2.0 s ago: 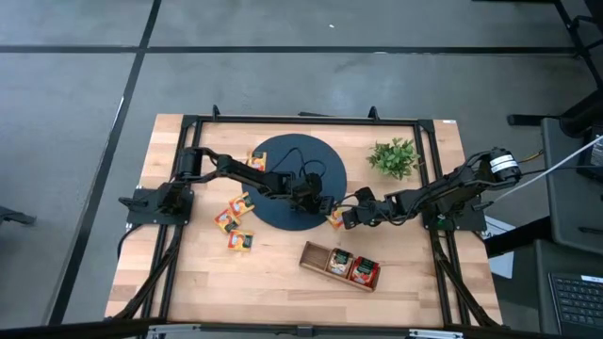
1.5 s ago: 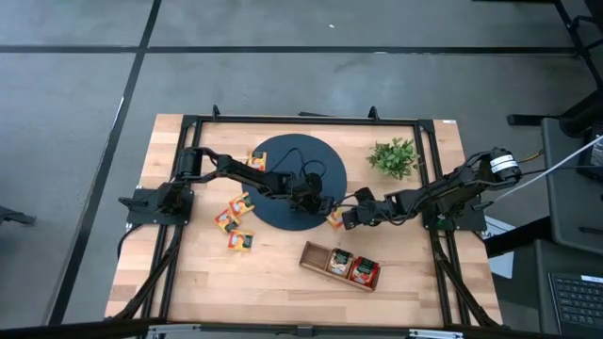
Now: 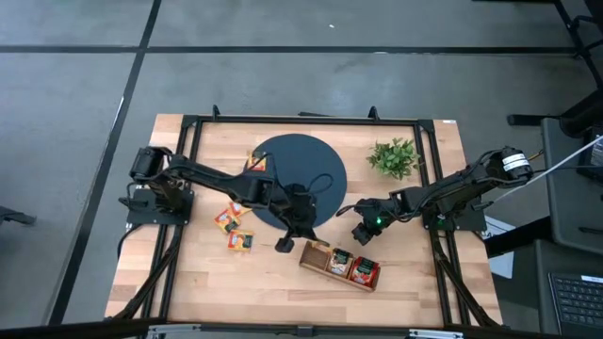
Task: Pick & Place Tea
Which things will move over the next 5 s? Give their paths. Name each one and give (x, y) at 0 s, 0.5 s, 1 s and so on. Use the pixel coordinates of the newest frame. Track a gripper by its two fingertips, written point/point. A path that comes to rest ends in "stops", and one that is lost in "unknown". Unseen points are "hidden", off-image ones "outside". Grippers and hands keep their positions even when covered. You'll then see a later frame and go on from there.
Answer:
yellow tea bag: (241, 204) (241, 204) (241, 204) (241, 204) (241, 204) (241, 204) (241, 204) (245, 204) (253, 202) (264, 199) (269, 199)
round dark blue placemat: (294, 182) (294, 182) (294, 182) (294, 182) (294, 182) (294, 182) (294, 182) (294, 182) (295, 181) (303, 177) (307, 175)
robot's left gripper: (315, 240)/(315, 240) (314, 244)/(314, 244) (312, 240)/(312, 241) (311, 239)/(309, 243) (297, 201)/(297, 206) (265, 194)/(267, 198) (232, 200)/(234, 201) (231, 205)/(232, 205) (243, 206)/(243, 206) (257, 205)/(257, 205) (260, 205)/(260, 205)
robot's right gripper: (355, 239)/(355, 238) (355, 238)/(355, 238) (355, 238)/(355, 238) (354, 237)/(355, 237) (352, 234)/(353, 234) (328, 216)/(329, 216) (315, 207)/(315, 206) (305, 205)/(306, 204) (303, 201)/(304, 200) (288, 199)/(293, 197) (281, 203)/(285, 202)

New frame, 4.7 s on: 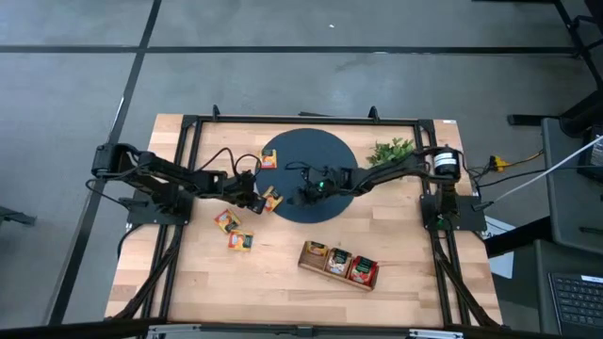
yellow tea bag: (269, 199) (269, 199) (269, 200) (269, 200) (269, 200) (270, 201) (272, 205) (290, 214) (319, 233) (324, 238) (321, 240)
robot's left gripper: (259, 205)/(259, 205) (260, 205)/(260, 205) (260, 205)/(260, 205) (260, 205)/(260, 205) (261, 205)/(261, 205) (261, 204)/(261, 205) (269, 210)/(269, 210) (269, 201)/(269, 201) stops
robot's right gripper: (288, 203)/(292, 202) (275, 202)/(280, 201) (280, 199)/(285, 195) (280, 198)/(286, 195) (279, 200)/(285, 198) (279, 198)/(280, 198) (281, 203)/(281, 203) (292, 203)/(292, 203) (331, 224)/(331, 224) (333, 231)/(333, 231) (327, 236)/(327, 235)

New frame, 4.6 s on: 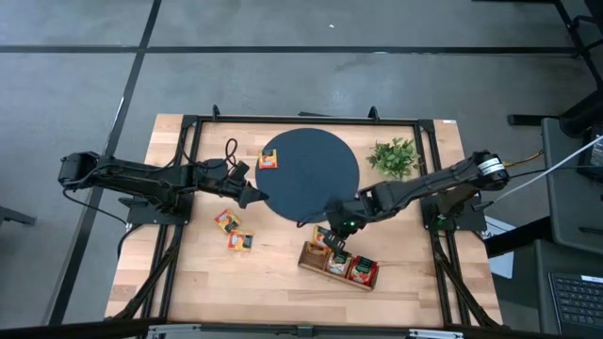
yellow tea bag: (318, 250) (316, 253) (314, 256) (313, 259) (313, 260) (313, 260) (313, 260) (313, 260) (313, 260) (310, 259) (306, 258)
yellow tea bag: (323, 238) (321, 241) (319, 243) (317, 246) (317, 247) (317, 247) (317, 245) (315, 245) (315, 245) stops
robot's right gripper: (332, 233)/(332, 233) (327, 234)/(327, 234) (329, 242)/(329, 242) (325, 241)/(325, 240) (324, 243)/(327, 239) (323, 240)/(326, 235) (322, 240)/(324, 235) (318, 244)/(320, 239) (318, 241)/(319, 241) (317, 238)/(317, 238) (315, 234)/(316, 233)

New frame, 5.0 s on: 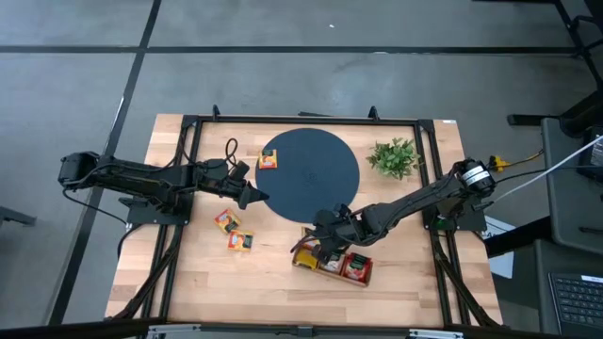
robot's left gripper: (269, 198)/(269, 198) (269, 198)/(269, 198) (269, 198)/(269, 198) (269, 198)/(269, 198) (276, 221)/(276, 221) (290, 258)/(290, 258) (295, 274)/(295, 274) stops
robot's right gripper: (315, 234)/(316, 233) (314, 239)/(315, 238) (313, 241)/(315, 236) (313, 248)/(314, 243) (323, 259)/(323, 259) (335, 258)/(335, 258) (349, 241)/(349, 241) (342, 228)/(342, 228) (338, 222)/(338, 222) stops

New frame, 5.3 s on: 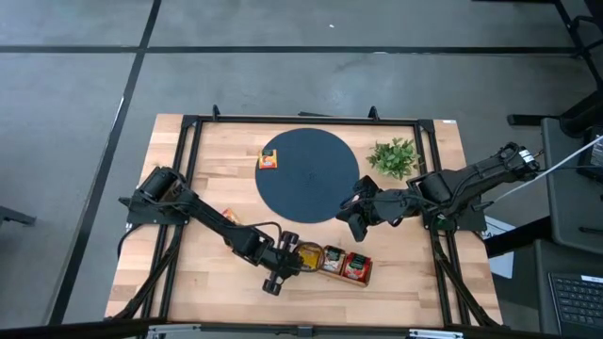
robot's left gripper: (296, 268)/(296, 268) (302, 264)/(302, 265) (305, 248)/(305, 249) (308, 235)/(308, 235) (307, 243)/(307, 243) (303, 244)/(303, 244) (299, 245)/(299, 245) (281, 220)/(281, 221) (264, 182)/(264, 182) (260, 161)/(261, 161) (266, 166)/(266, 166)
robot's right gripper: (337, 217)/(337, 217) (337, 217)/(337, 217) (336, 217)/(337, 217) (336, 217)/(337, 217) (333, 215)/(334, 214) (313, 150)/(313, 150) (313, 151)/(313, 151) (317, 179)/(318, 177) (302, 184)/(303, 182) (297, 168)/(298, 167) (298, 161)/(300, 159)

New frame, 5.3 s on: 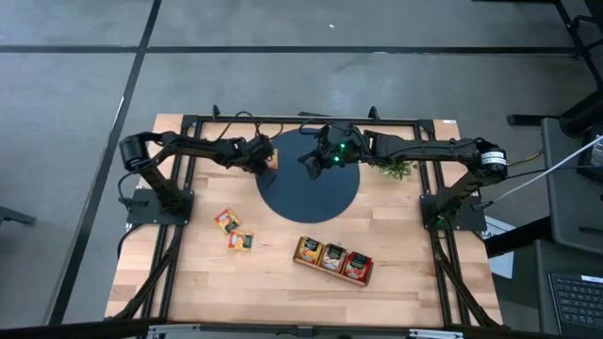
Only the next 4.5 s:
yellow tea bag: (269, 159) (271, 173) (272, 180) (274, 182) (275, 183) (273, 184) (272, 187) (291, 200) (311, 221) (323, 244)
round dark blue placemat: (307, 175) (311, 188) (313, 194) stops
robot's left gripper: (264, 171)/(264, 171) (264, 190)/(264, 190) (266, 195)/(266, 195) (268, 195)/(268, 195) (269, 195)/(269, 195) (271, 193)/(271, 194) (259, 186)/(259, 186) (253, 180)/(253, 180) (256, 179)/(256, 179) (265, 183)/(265, 183)
robot's right gripper: (299, 161)/(300, 159) (298, 168)/(300, 167) (289, 176)/(295, 172) (283, 177)/(288, 173) (278, 179)/(283, 176) (281, 178)/(281, 178) (280, 180)/(280, 180) (292, 187)/(292, 187) (318, 214)/(318, 214) (330, 238)/(330, 238)

